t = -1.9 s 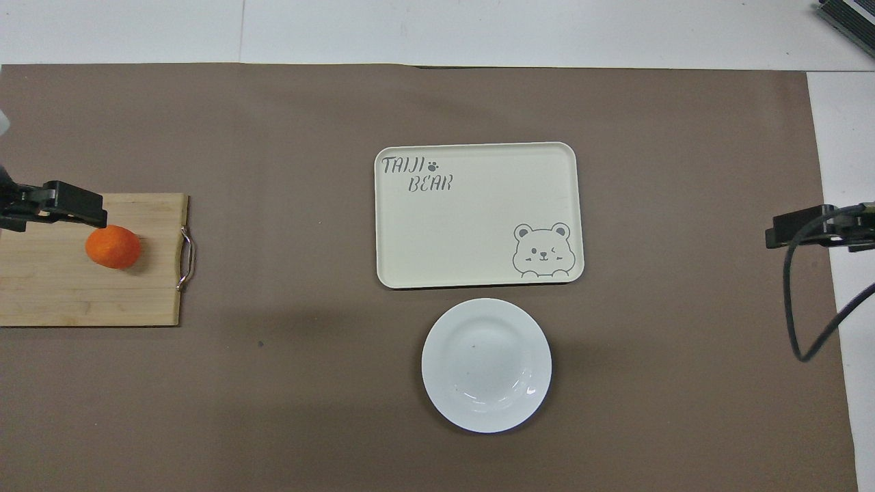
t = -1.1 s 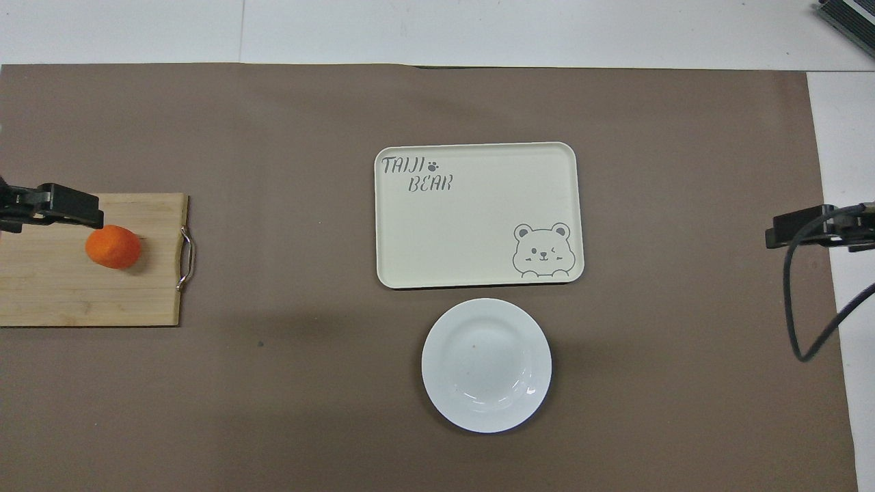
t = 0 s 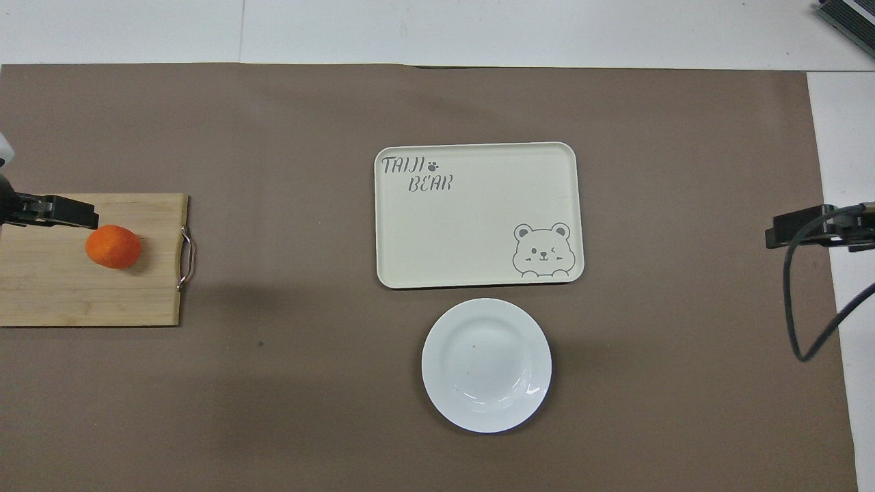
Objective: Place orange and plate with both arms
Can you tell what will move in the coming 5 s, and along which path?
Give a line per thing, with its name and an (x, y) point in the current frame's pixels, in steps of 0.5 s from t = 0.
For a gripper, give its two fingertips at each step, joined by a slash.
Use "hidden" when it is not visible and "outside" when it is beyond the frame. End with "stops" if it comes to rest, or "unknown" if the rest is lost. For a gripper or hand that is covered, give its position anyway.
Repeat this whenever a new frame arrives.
orange: (113, 247) (113, 247) (113, 247) (113, 247) (108, 240) (85, 218) (75, 207) (103, 217) (225, 231) (366, 287) hidden
robot's left gripper: (89, 220)/(22, 217) (96, 217)/(37, 212) (120, 236)/(67, 232) (135, 245)/(90, 243) (134, 240)/(93, 239) (110, 212)/(64, 214) (110, 202)/(55, 207) (131, 210)/(73, 211) (255, 223)/(200, 227) (389, 273)/(341, 283) (475, 326)/(435, 341)

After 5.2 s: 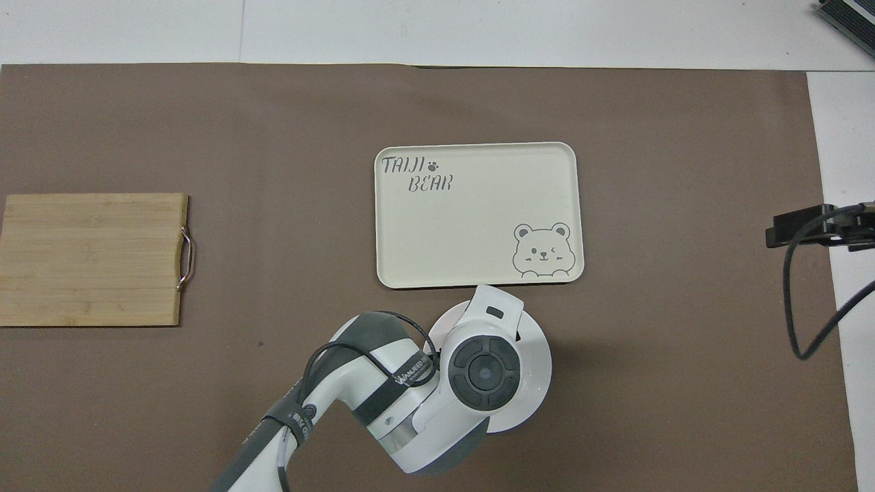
orange: hidden hidden hidden (487, 344) (487, 344) (487, 344) (487, 344) (487, 344) (484, 341) (477, 331) (473, 306)
white round plate: (487, 365) (487, 365) (487, 365) (487, 365) (487, 365) (487, 365) (487, 365) (487, 365) (485, 364) (480, 360) (478, 336)
robot's left gripper: (489, 333)/(450, 348) (503, 330)/(458, 351) (453, 280)/(402, 302) (336, 212)/(275, 228) (214, 192)/(147, 197) (108, 206)/(39, 209) (87, 239)/(14, 247) stops
robot's right gripper: (850, 242)/(773, 239) (850, 243)/(774, 239) (806, 254)/(741, 250) (687, 276)/(647, 276) (622, 315)/(596, 317) (577, 334)/(557, 335) (559, 347)/(540, 347) (543, 351)/(526, 349) (529, 350)/(516, 349) (521, 348)/(520, 348) (518, 320)/(517, 320)

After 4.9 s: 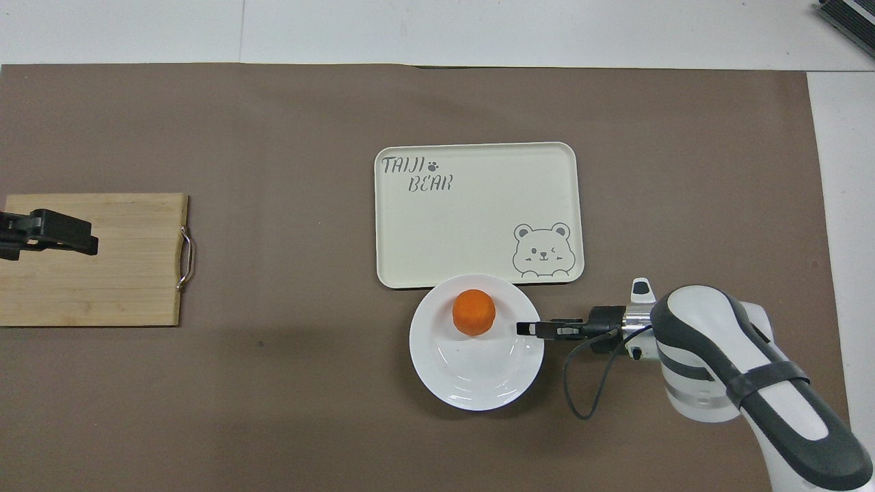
orange: (473, 312) (474, 287) (509, 240) (498, 185) (468, 179) (460, 192) (469, 194) stops
white round plate: (477, 342) (481, 315) (509, 270) (500, 214) (472, 206) (462, 218) (472, 219) stops
robot's right gripper: (519, 327)/(518, 327) (524, 299)/(523, 299) (558, 256)/(558, 256) (547, 201)/(546, 200) (509, 200)/(508, 200) (505, 211)/(504, 210) (515, 211)/(513, 211) (549, 203)/(527, 201) (628, 192)/(587, 189) (713, 209)/(658, 205) (811, 230)/(746, 223)

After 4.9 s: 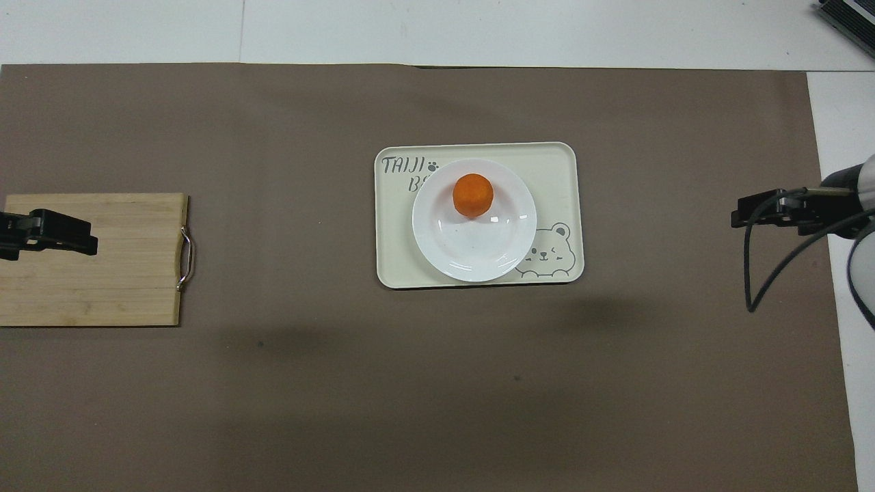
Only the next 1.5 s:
robot's right gripper: (798, 227)/(735, 220) (853, 238)/(779, 232) (865, 242)/(788, 239) (863, 243)/(787, 242)

